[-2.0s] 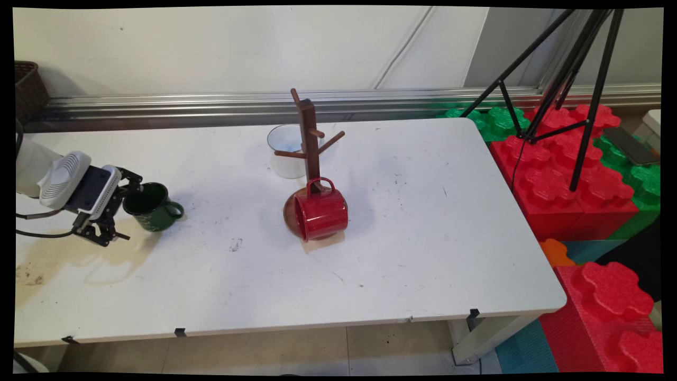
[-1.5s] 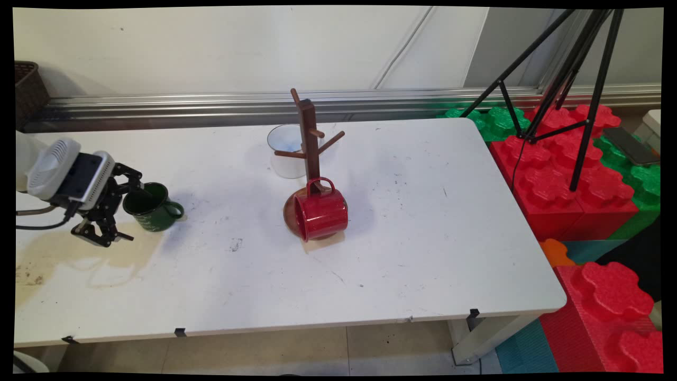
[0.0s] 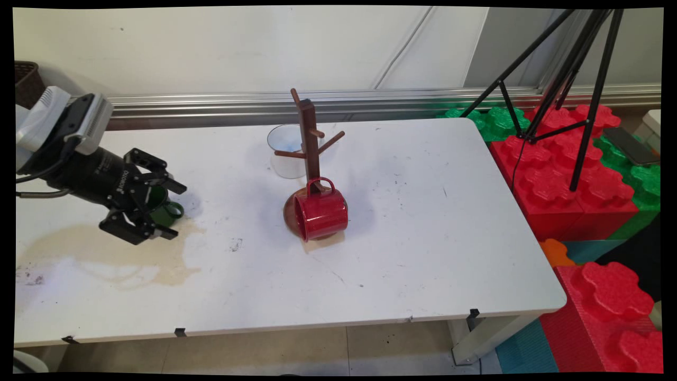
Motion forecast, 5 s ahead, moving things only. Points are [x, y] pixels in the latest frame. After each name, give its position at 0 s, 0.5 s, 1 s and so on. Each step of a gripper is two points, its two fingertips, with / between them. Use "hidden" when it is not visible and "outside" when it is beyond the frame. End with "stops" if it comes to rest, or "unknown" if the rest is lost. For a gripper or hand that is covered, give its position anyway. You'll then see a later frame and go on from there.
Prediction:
black two-finger gripper: [185, 190]/[176, 235] [208, 197]/[202, 240] [231, 203]/[228, 244] [245, 209]/[245, 250] [259, 215]/[262, 255] [273, 221]/[279, 259] [281, 221]/[287, 260] [287, 221]/[295, 259] [287, 220]/[295, 258] [283, 217]/[290, 256] [280, 214]/[288, 253]

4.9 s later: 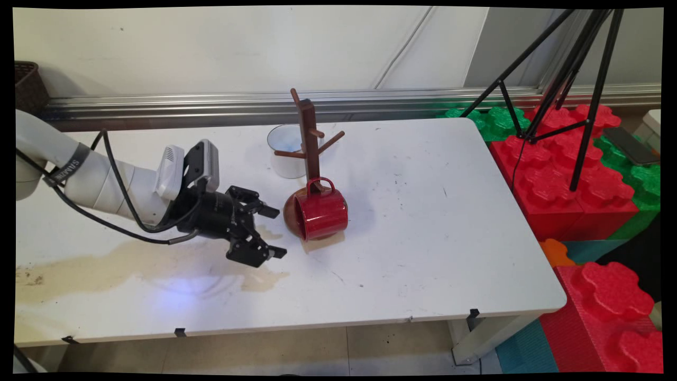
black two-finger gripper: [278, 214]/[286, 253] [286, 213]/[295, 252] [294, 212]/[304, 251] [301, 212]/[313, 250] [303, 213]/[316, 251] [303, 215]/[318, 252] [306, 215]/[321, 252] [308, 214]/[322, 251] [309, 213]/[324, 250] [318, 225]/[325, 237] [321, 229]/[323, 235]

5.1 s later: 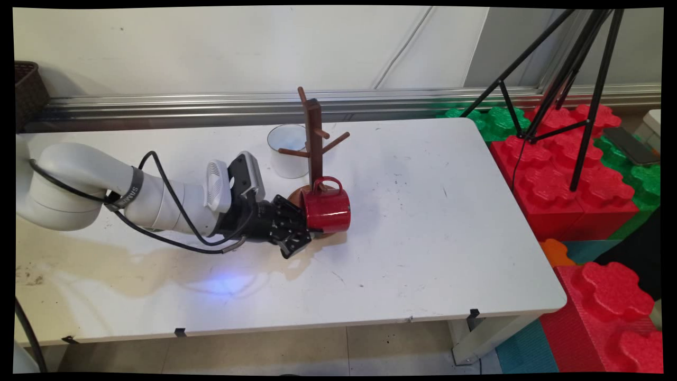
red mug: [327, 208] [326, 206] [329, 205] [328, 207] [325, 210] [324, 212] [336, 203] [327, 202] [314, 202] [305, 202] [290, 212]
black two-finger gripper: [322, 230]/[323, 235] [322, 227]/[323, 233] [323, 227]/[324, 232] [321, 229]/[322, 235] [317, 232]/[318, 238] [315, 234]/[316, 240] [327, 228]/[328, 235] [318, 227]/[319, 233] [306, 225]/[306, 232] [295, 225]/[295, 233] [279, 234]/[278, 241]

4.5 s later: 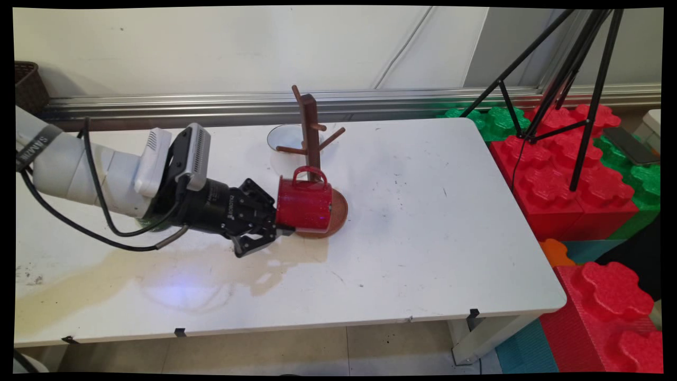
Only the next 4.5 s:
red mug: [305, 202] [289, 213] [270, 217] [251, 219] [231, 222] [212, 223] [199, 221] [192, 220] [191, 222] [191, 225]
black two-finger gripper: [294, 225]/[294, 233] [278, 234]/[277, 242] [258, 237]/[257, 244] [238, 239]/[237, 246] [217, 240]/[215, 247] [197, 239]/[195, 245] [183, 235]/[181, 241] [176, 232]/[174, 239] [175, 235]/[172, 241] [175, 240]/[172, 247]

